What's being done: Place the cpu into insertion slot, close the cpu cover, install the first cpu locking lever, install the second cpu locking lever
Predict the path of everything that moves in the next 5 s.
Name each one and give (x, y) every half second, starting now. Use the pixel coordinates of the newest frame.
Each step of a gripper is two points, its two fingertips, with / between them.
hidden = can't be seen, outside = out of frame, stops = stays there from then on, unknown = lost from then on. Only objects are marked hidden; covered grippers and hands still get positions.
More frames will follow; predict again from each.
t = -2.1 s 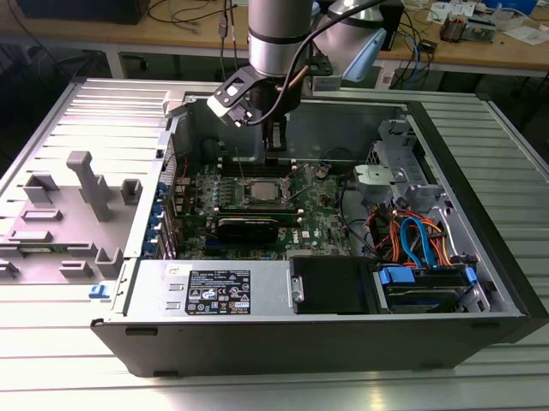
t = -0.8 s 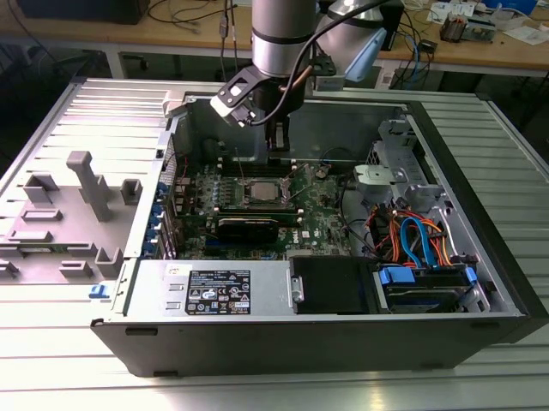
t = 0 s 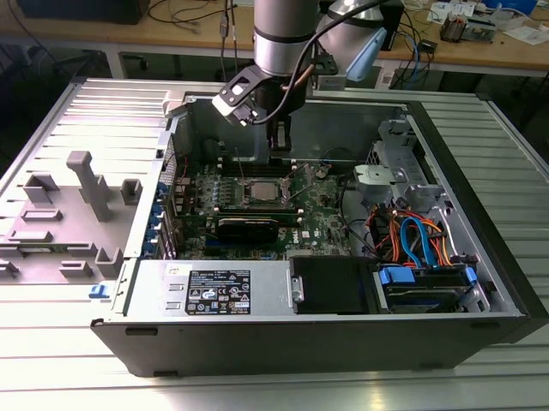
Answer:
gripper: (275, 164)/(275, 164) (284, 164)/(284, 164) (295, 164)/(295, 164) (305, 165)/(305, 164) (315, 165)/(315, 165) (323, 166)/(323, 166) (324, 169)/(324, 169) (323, 174)/(323, 174) (318, 177)/(318, 176) (314, 176)/(314, 176) (312, 176)/(312, 176)

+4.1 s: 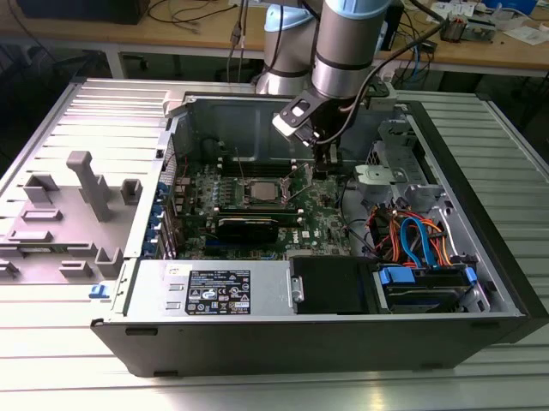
gripper: (318, 177)/(318, 176) (314, 176)/(314, 176) (311, 176)/(311, 176) (310, 176)/(310, 176) (309, 176)/(309, 176) (308, 176)/(308, 176) (307, 176)/(307, 176) stops

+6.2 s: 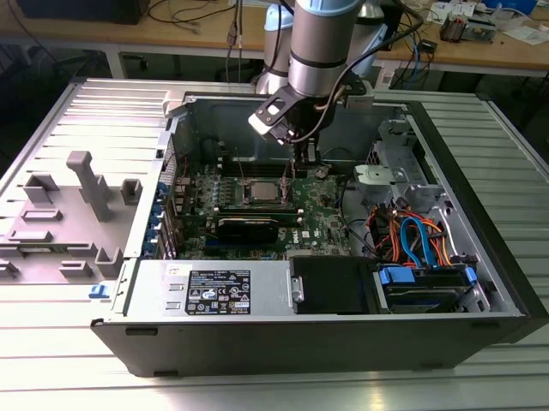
metal CPU locking lever: (290, 185) (288, 184) (286, 184) (286, 184) (284, 184) (283, 183) (283, 183) (282, 183) stops
gripper: (299, 176)/(299, 175) (295, 176)/(295, 175) (294, 176)/(294, 175) (294, 176)/(294, 175) (292, 176)/(292, 175) (290, 176)/(290, 175) (290, 176)/(289, 175) (288, 176)/(288, 175) (286, 175)/(286, 175) (283, 176)/(283, 175) (279, 176)/(279, 176)

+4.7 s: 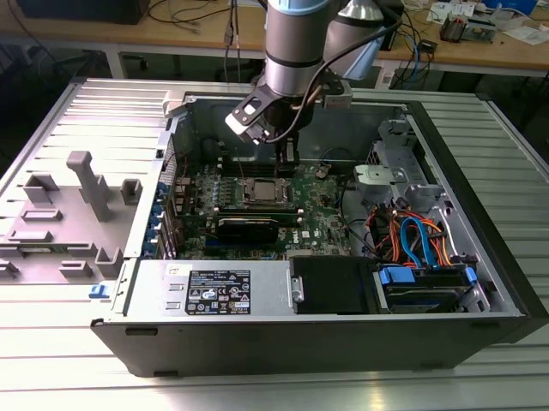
metal CPU locking lever: (279, 183) (277, 184) (276, 184) (275, 184) (275, 184) (274, 185) (272, 185) stops
gripper: (281, 176)/(281, 176) (278, 176)/(278, 176) (275, 176)/(275, 176) (275, 176)/(275, 176) (274, 176)/(274, 176) (272, 176)/(272, 176) (269, 177)/(269, 177) (266, 177)/(266, 177) stops

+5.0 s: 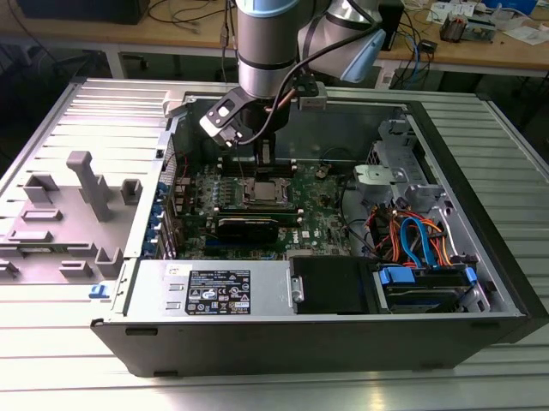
gripper: (262, 177)/(262, 177) (262, 177)/(262, 177) (260, 178)/(260, 178) (256, 182)/(256, 182) (255, 186)/(255, 185) (255, 188)/(255, 187) (254, 188)/(254, 188) (254, 189)/(254, 189) (254, 191)/(254, 191) (254, 189)/(254, 189) (259, 187)/(259, 187)

